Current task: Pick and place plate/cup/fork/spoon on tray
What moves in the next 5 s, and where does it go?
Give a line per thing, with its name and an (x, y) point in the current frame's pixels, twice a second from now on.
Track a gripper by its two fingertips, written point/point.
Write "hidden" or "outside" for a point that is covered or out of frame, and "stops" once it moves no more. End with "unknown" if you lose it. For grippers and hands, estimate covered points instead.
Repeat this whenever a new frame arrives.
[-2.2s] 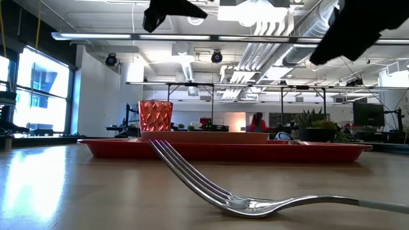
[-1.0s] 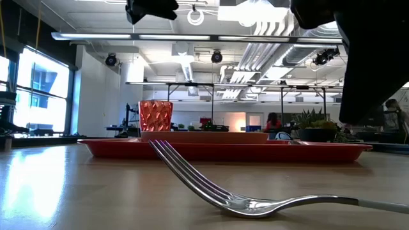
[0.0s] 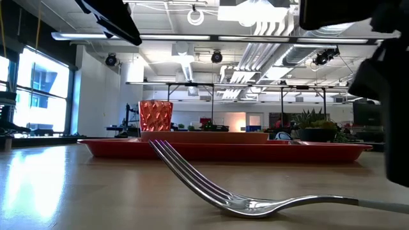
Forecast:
silver fork: (326, 199) (326, 199) (326, 199) (326, 199) (322, 194) (321, 187) (326, 177) (329, 170) stops
robot's left gripper: (141, 44)/(139, 38) (140, 44)/(141, 36) (125, 30)/(126, 18) (113, 15)/outside (108, 6)/outside (111, 7)/outside (112, 7)/outside (114, 9)/outside (116, 10)/outside (123, 7)/outside (126, 10)/outside
robot's right gripper: outside/(401, 182) (382, 166)/(334, 155) outside/(362, 184) (399, 205)/(318, 171) (367, 225)/(312, 187) (347, 210)/(310, 182) (328, 131)/(317, 124) (327, 71)/(275, 96) outside/(337, 216) outside (304, 148)/(278, 132)

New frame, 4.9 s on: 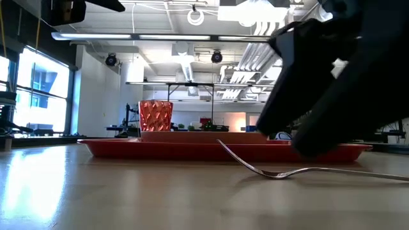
silver fork: (329, 170) (329, 170) (344, 150) (358, 129) (360, 98) (355, 76) (323, 100) (301, 134) (291, 144) stops
robot's left gripper: (124, 8)/outside (139, 20)/(144, 7) (144, 21)/(149, 8) (176, 12)/outside outside (203, 11)/(208, 1) (205, 36)/(209, 30) (190, 47)/(194, 45) (175, 37)/(178, 35) (152, 33)/(153, 32) (132, 11)/(132, 11)
robot's right gripper: (300, 152)/(265, 134) (337, 186)/(315, 166) (344, 216)/(339, 213) (357, 141)/(357, 141) (361, 100)/(361, 101) (332, 72)/(332, 72) (301, 96)/(301, 96) (293, 136)/(293, 136) (282, 147)/(288, 149) (271, 69)/(277, 77) outside

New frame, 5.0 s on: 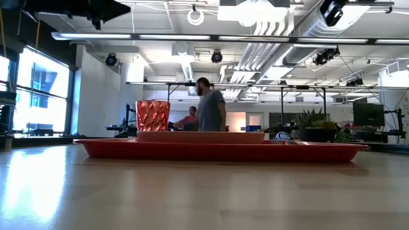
robot's left gripper: (132, 11)/(132, 11) (121, 23)/(121, 23) (109, 21)/(109, 21) (101, 27)/(101, 27) (102, 37)/(102, 37) (106, 45)/(106, 45) (106, 53)/(106, 53) (109, 48)/(109, 48) (104, 39)/(104, 39) (103, 52)/(103, 52) (106, 60)/(106, 60)
robot's right gripper: outside outside outside outside (339, 33)/(339, 33) (343, 27)/(343, 27) (350, 22)/(350, 22) (343, 26)/(343, 26) (344, 26)/(344, 26) (344, 26)/(344, 26) (342, 40)/(342, 40)

